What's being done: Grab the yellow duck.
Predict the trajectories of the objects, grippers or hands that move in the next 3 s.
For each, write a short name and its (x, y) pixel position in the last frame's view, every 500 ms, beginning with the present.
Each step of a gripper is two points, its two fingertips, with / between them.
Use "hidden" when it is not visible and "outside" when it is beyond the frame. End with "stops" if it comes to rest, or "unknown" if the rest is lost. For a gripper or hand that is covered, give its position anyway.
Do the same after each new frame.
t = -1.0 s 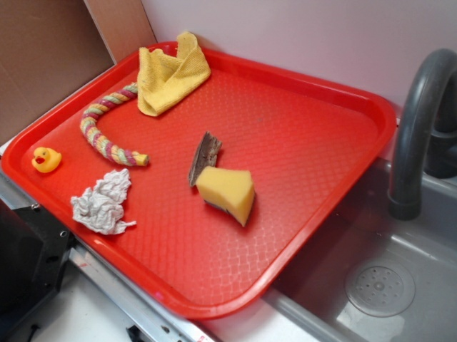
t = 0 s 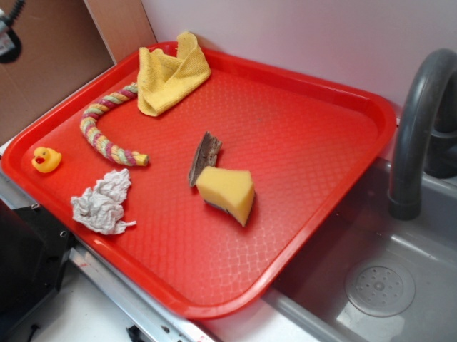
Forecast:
robot's right gripper: outside/(17, 46) (16, 65)/(38, 86) (24, 110)/(45, 132) (32, 138)/(53, 162) (33, 151)/(51, 173) (38, 151)/(52, 167) (54, 117)/(71, 131)

